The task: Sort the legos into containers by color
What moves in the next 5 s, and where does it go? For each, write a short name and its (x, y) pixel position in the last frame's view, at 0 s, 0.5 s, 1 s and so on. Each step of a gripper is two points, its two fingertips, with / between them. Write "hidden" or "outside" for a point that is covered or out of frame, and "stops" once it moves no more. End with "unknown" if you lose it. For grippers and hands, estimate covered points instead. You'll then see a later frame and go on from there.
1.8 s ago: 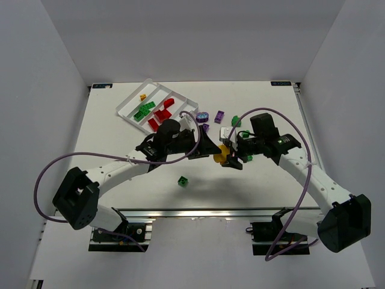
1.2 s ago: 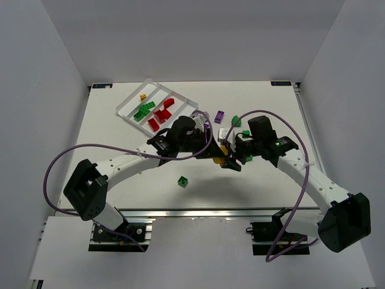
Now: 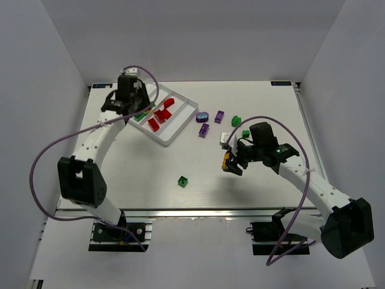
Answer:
rounded yellow brick: (146, 110) hidden hidden hidden hidden (132, 104) stops
long yellow brick: (226, 161) (224, 161) (223, 160) (223, 158) (221, 154) (216, 147) (211, 145) (207, 145) (206, 144) (205, 144) (202, 142)
robot's left gripper: (143, 106)/(150, 105) (129, 101)/(136, 102) (130, 92)/(137, 93) (129, 91)/(139, 95) (138, 87)/(144, 87) (186, 132)/(194, 131) (201, 137)/(202, 137) (204, 140)/(204, 140) (206, 142)/(206, 141) (208, 142)/(207, 141) (199, 138)/(199, 137)
robot's right gripper: (223, 169)/(226, 154) (221, 169)/(224, 154) (220, 167)/(224, 153) (220, 165)/(224, 152) (217, 161)/(220, 147) (211, 153)/(213, 137) (204, 154)/(205, 137) (202, 153)/(204, 135) (200, 153)/(202, 135) (199, 152)/(201, 134) (200, 150)/(205, 128)

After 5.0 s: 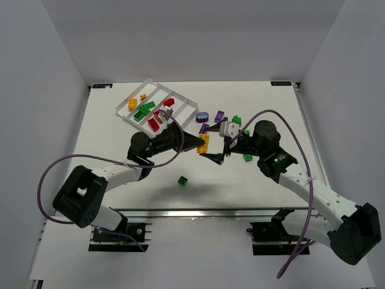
long yellow brick: (203, 143) (170, 100) (149, 99) (143, 98) hidden hidden hidden hidden (140, 98) stops
robot's left gripper: (204, 141)/(204, 140) (167, 98)/(171, 96) (144, 95)/(149, 94) (137, 84)/(142, 84) (134, 89)/(139, 90) (135, 85)/(136, 85) (127, 110)/(141, 105) (123, 156)/(136, 147) (123, 161)/(135, 151) (124, 164)/(135, 153) (125, 165)/(136, 154)
robot's right gripper: (199, 152)/(204, 129) (208, 144)/(210, 138) (212, 151)/(212, 151) (214, 149)/(214, 149) (216, 148)/(216, 148) (213, 151)/(220, 135) (221, 121)/(236, 115) (223, 119)/(237, 117) (232, 121)/(244, 119) (230, 119)/(241, 115) (245, 115)/(250, 102)

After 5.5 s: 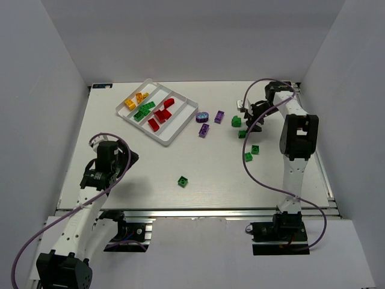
green brick: (235, 120) (235, 120) (235, 121) (234, 121) (224, 122) (200, 135) (194, 141) (192, 139) (191, 139) (191, 140) hidden
green brick: (237, 123) (237, 123) (237, 123) (236, 123) (227, 123) (204, 137) (197, 143) (195, 141) (195, 141) (196, 143) (201, 150)
robot's left gripper: (125, 165)/(136, 155) (125, 166)/(136, 156) (125, 167)/(136, 157) (131, 163)/(141, 154) (163, 146)/(173, 142) (181, 133)/(190, 136) (185, 135)/(192, 140) (186, 137)/(193, 141) (190, 139)/(193, 142) (170, 128)/(174, 130) (140, 99)/(146, 96)
robot's right gripper: (246, 132)/(245, 119) (242, 128)/(241, 115) (238, 127)/(238, 117) (238, 127)/(238, 121) (224, 128)/(224, 123) (203, 143)/(201, 140) (196, 147)/(193, 144) (195, 146)/(192, 143) (194, 146)/(192, 143) (196, 152)/(193, 149) (201, 157)/(199, 152)

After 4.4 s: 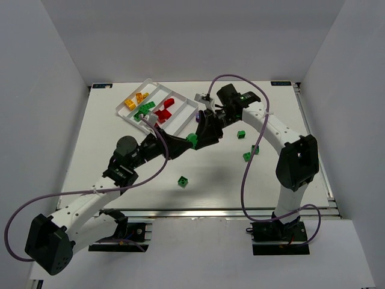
green brick: (191, 140) hidden hidden hidden (147, 107) (147, 107) (147, 107) hidden hidden hidden hidden
green brick: (194, 141) (200, 148) (204, 147) (205, 141) (205, 140) (198, 129) (176, 112) (157, 110) (147, 117) (143, 122) (143, 123)
robot's left gripper: (188, 140)/(191, 142) (153, 112)/(158, 112) (139, 91)/(145, 88) (145, 100)/(150, 97) (146, 103)/(153, 99) (144, 102)/(149, 100) (116, 134)/(126, 128) (103, 159)/(114, 151) (101, 168)/(112, 159) (100, 173)/(110, 163) (99, 174)/(110, 163)
robot's right gripper: (194, 147)/(191, 144) (198, 155)/(195, 152) (202, 148)/(203, 142) (203, 144)/(204, 139) (203, 143)/(204, 137) (201, 137)/(202, 131) (168, 110)/(171, 104) (150, 108)/(154, 103) (138, 112)/(142, 107) (138, 116)/(142, 111) (138, 118)/(144, 110)

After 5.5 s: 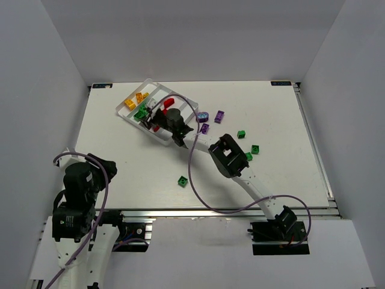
green brick: (143, 122) (144, 121) (144, 121) (143, 121) (143, 120) hidden hidden hidden (140, 114) stops
robot's left gripper: (103, 172)/(113, 162) (120, 156)/(125, 152) (131, 125)/(144, 118) (141, 120)/(152, 115) (140, 120)/(151, 114) (137, 122)/(148, 117) (139, 117)/(145, 114) (148, 117)/(162, 112) (169, 154)/(183, 154) (179, 171)/(193, 175) (179, 175)/(191, 180)
robot's right gripper: (139, 117)/(145, 108) (146, 95)/(147, 95) (172, 105)/(177, 94) (203, 105)/(205, 101) (210, 108)/(213, 103) (211, 107)/(214, 103) (213, 106)/(216, 101) (215, 118)/(221, 107) (226, 120)/(229, 117) (231, 139)/(239, 129) (234, 139)/(243, 130)

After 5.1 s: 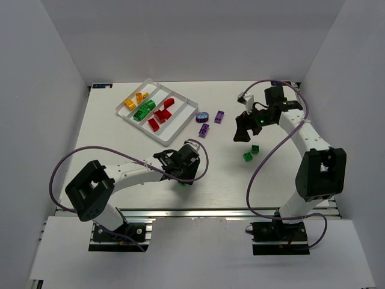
small green brick: (183, 181) hidden hidden hidden hidden (162, 96) stops
robot's left gripper: (178, 174)/(191, 179) (179, 177)/(185, 180) (170, 128)/(177, 127) (151, 96)/(157, 94) (155, 92)/(160, 89) (153, 94)/(162, 89) (147, 94)/(147, 94) (138, 137)/(148, 132) (134, 159)/(142, 152) (134, 160)/(142, 152) (141, 155)/(149, 147)
robot's right gripper: (234, 139)/(243, 130) (235, 139)/(244, 129) (242, 139)/(246, 131) (240, 140)/(240, 140) (240, 144)/(240, 144) (239, 146)/(241, 142) (247, 137)/(248, 135) (260, 153)/(260, 137) (258, 154)/(256, 140) (255, 154)/(254, 143) (255, 150)/(255, 144)

